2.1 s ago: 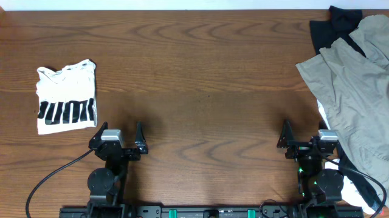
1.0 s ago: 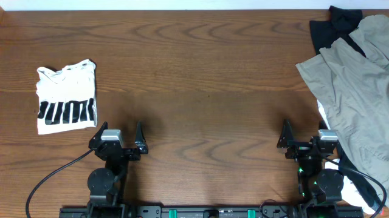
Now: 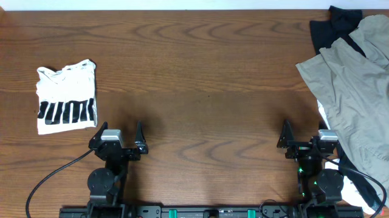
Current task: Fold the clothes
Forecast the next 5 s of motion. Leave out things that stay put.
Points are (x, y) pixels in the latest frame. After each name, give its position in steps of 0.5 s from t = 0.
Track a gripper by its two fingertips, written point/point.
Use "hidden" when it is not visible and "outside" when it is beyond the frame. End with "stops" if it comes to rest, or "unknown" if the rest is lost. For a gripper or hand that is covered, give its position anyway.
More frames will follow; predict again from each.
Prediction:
robot's left gripper: (108, 123)/(140, 123) (108, 124)/(140, 123) (108, 124)/(140, 123) (113, 128)/(143, 126) (124, 118)/(153, 117) (132, 119)/(160, 118) stops
robot's right gripper: (286, 120)/(319, 121) (286, 120)/(319, 121) (285, 120)/(318, 121) (295, 131)/(328, 137) (300, 112)/(335, 119) (301, 89)/(331, 94) (299, 81)/(322, 84) (310, 80)/(313, 80) (299, 38)/(300, 38) (241, 59)/(245, 57) (276, 77)/(298, 75)

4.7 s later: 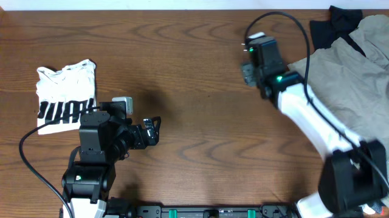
khaki shorts: (356, 97) (356, 97) (357, 97) (345, 93) (301, 97) (265, 108) (265, 108) (265, 108) (263, 109) (246, 116) (221, 127)
robot's left gripper: (132, 119)/(160, 118) (132, 119)/(160, 118) (132, 119)/(160, 118) (132, 119)/(160, 118) (132, 119)/(160, 118) (133, 120)/(160, 119) (134, 121)/(161, 120) (161, 111)/(185, 111) (169, 114)/(192, 113) (152, 142)/(172, 126) (133, 156)/(150, 134)
robot's right gripper: (252, 68)/(275, 61) (287, 75)/(308, 74) (313, 75)/(315, 76) (292, 50)/(292, 50) (181, 89)/(182, 89) (167, 119)/(175, 109) (232, 96)/(256, 89) (266, 117)/(291, 122) (268, 127)/(292, 133) stops

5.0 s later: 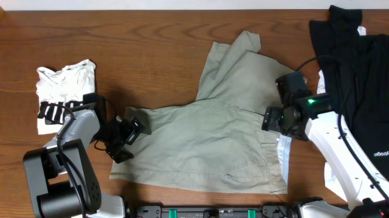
khaki shorts: (221, 127) (221, 127) (221, 127) (221, 127) (221, 127) (221, 127) (221, 127) (221, 127) (221, 127) (220, 123) (212, 114)
robot's left gripper: (133, 156)/(150, 134) (136, 148)/(153, 131) (131, 130)/(150, 117) (131, 130)/(150, 117) (130, 127)/(149, 114) (151, 80)/(175, 78) (188, 45)/(212, 45) (201, 47)/(222, 51) (208, 45)/(226, 51) (215, 51)/(216, 51) (159, 15)/(160, 15)
robot's right gripper: (268, 124)/(293, 131) (279, 98)/(303, 107) (303, 81)/(331, 90) (293, 85)/(317, 91) (293, 73)/(316, 77) (276, 95)/(296, 96) (287, 112)/(314, 114) (287, 117)/(314, 119) stops

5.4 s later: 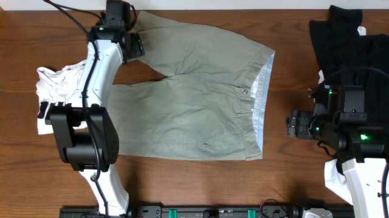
khaki shorts: (189, 94) (189, 94) (189, 94) (189, 94) (193, 96) (199, 99) (205, 99) stops
robot's left gripper: (109, 55)/(134, 49) (116, 101)/(141, 96) (121, 139)/(145, 134) (122, 143)/(146, 138) (122, 143)/(146, 138) (126, 147)/(150, 141) (126, 145)/(154, 135) (126, 177)/(153, 165) (135, 185)/(159, 166) (143, 186)/(164, 165) (144, 182)/(160, 166)
robot's right gripper: (287, 119)/(314, 122) (279, 123)/(305, 126) (253, 154)/(274, 157) (246, 148)/(262, 152) (254, 155)/(255, 155) (276, 150)/(276, 150) (289, 143)/(289, 143) stops

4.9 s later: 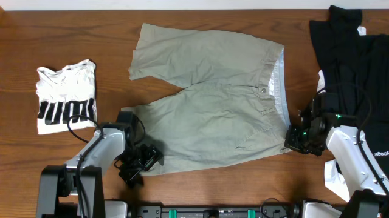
khaki shorts: (206, 99) (207, 98) (205, 99) (206, 103) (206, 109) (210, 111) (216, 109) (222, 108) stops
robot's left gripper: (143, 184)/(162, 165) (149, 173)/(153, 169) (146, 171)/(146, 170) (137, 161)/(137, 161) (120, 133)/(121, 133) (122, 104)/(123, 103) (147, 70)/(147, 70) (167, 74)/(169, 74) (157, 70)/(173, 66) (155, 93)/(157, 93) (175, 94)/(176, 93)
robot's right gripper: (289, 145)/(289, 145) (288, 145)/(288, 145) (286, 146)/(286, 146) (294, 141)/(294, 141) (306, 138)/(306, 138) (313, 131)/(313, 131) (304, 111)/(304, 111) (302, 107)/(304, 108) (304, 104)/(315, 109) (289, 110)/(294, 111) (276, 114)/(280, 114)

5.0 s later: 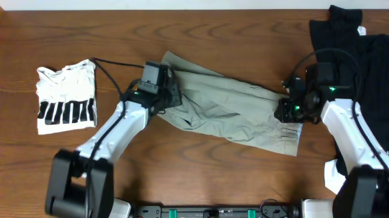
khaki shorts: (222, 107) (222, 103) (222, 103) (221, 101) (220, 100) (219, 99) (219, 99) (219, 100) (219, 100) (219, 100) (216, 101)
robot's left gripper: (175, 94)/(176, 93) (181, 59)/(182, 59) (176, 81)/(177, 81) (174, 80)/(175, 80) (164, 48)/(165, 48) (137, 81)/(154, 78) (134, 103)/(149, 94) (143, 104)/(158, 95) (144, 98)/(159, 89) (146, 97)/(159, 90) (147, 92)/(148, 92)
robot's right gripper: (276, 114)/(280, 114) (283, 97)/(288, 98) (285, 103)/(291, 104) (285, 109)/(291, 110) (286, 111)/(291, 113) (291, 111)/(297, 112) (289, 126)/(295, 128) (281, 139)/(287, 141) stops

